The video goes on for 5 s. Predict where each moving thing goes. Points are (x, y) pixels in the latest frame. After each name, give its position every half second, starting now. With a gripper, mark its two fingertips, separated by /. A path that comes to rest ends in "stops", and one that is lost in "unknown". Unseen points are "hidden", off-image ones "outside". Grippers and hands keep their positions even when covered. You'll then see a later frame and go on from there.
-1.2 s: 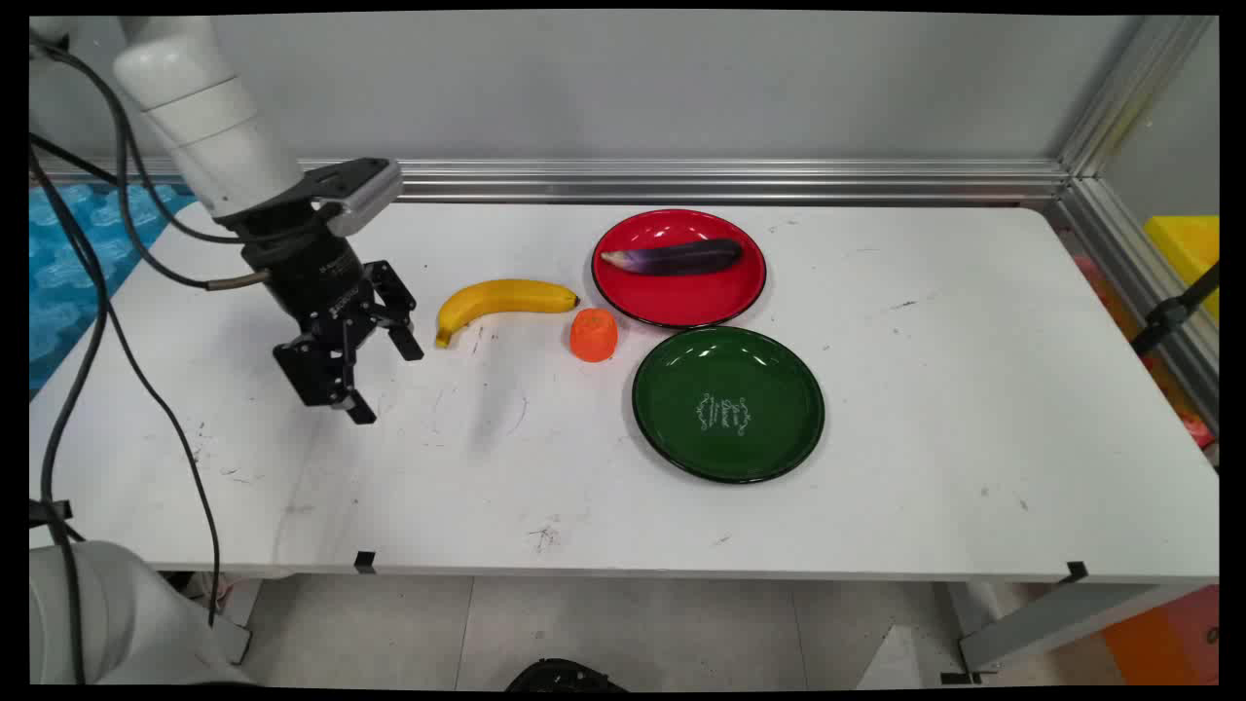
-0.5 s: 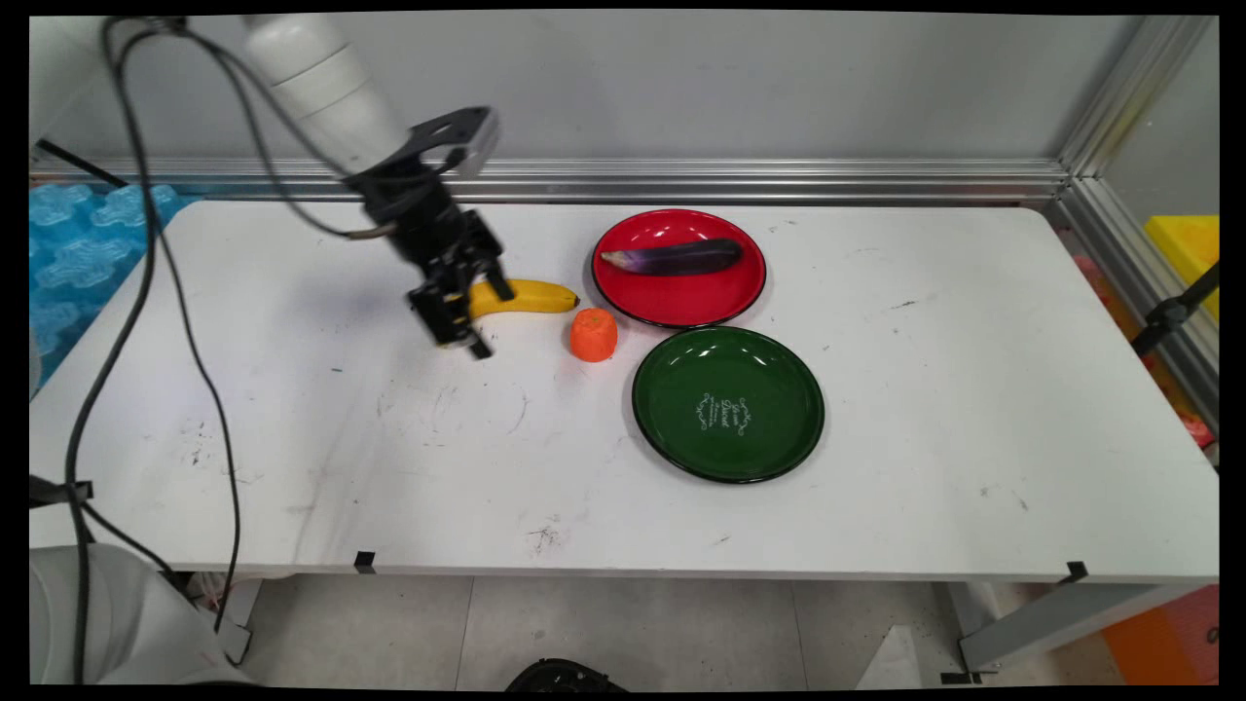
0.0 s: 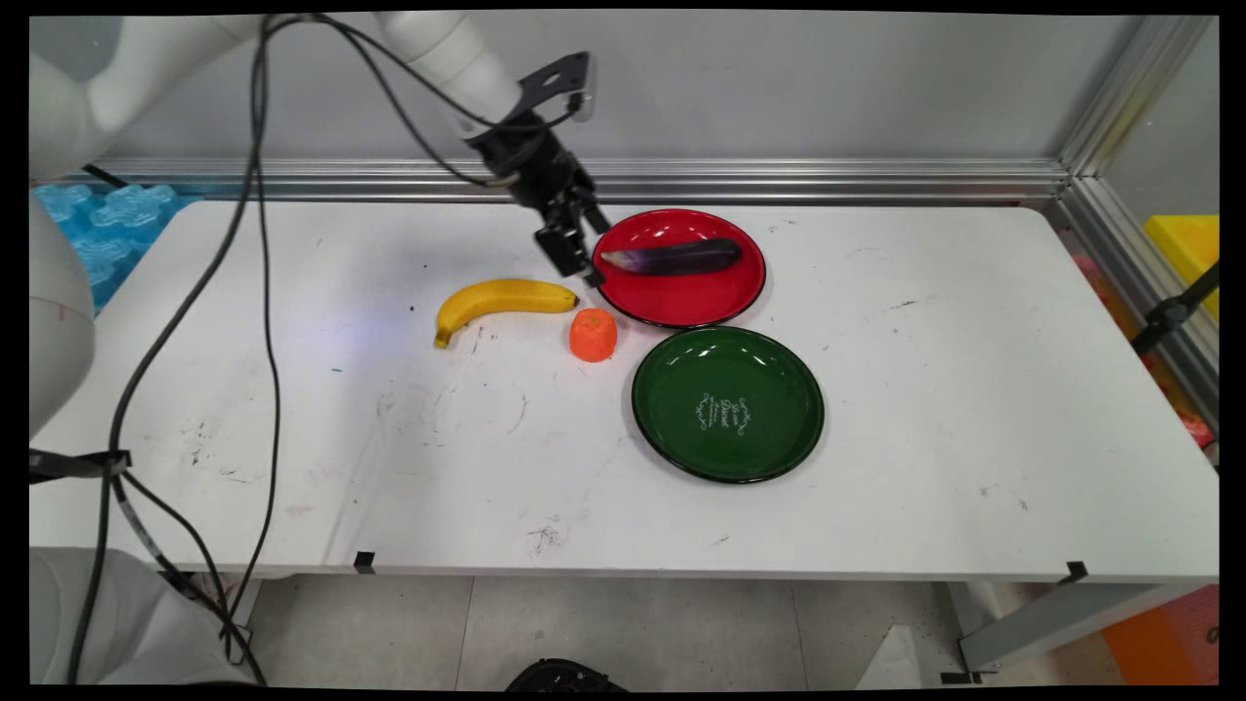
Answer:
purple eggplant: (677, 257) (677, 257) (677, 257) (677, 257) (677, 257) (681, 255) (685, 252) (683, 251) (663, 262) (594, 307) (546, 349)
robot gripper: (596, 282)/(605, 232) (626, 269)/(637, 220) (654, 258)/(666, 212) (663, 264)/(674, 221) (670, 270)/(678, 233) (676, 268)/(682, 240) (679, 264)/(685, 237) (678, 262)/(684, 235) (659, 274)/(666, 247) (587, 319)/(597, 291) (534, 361)/(547, 333)

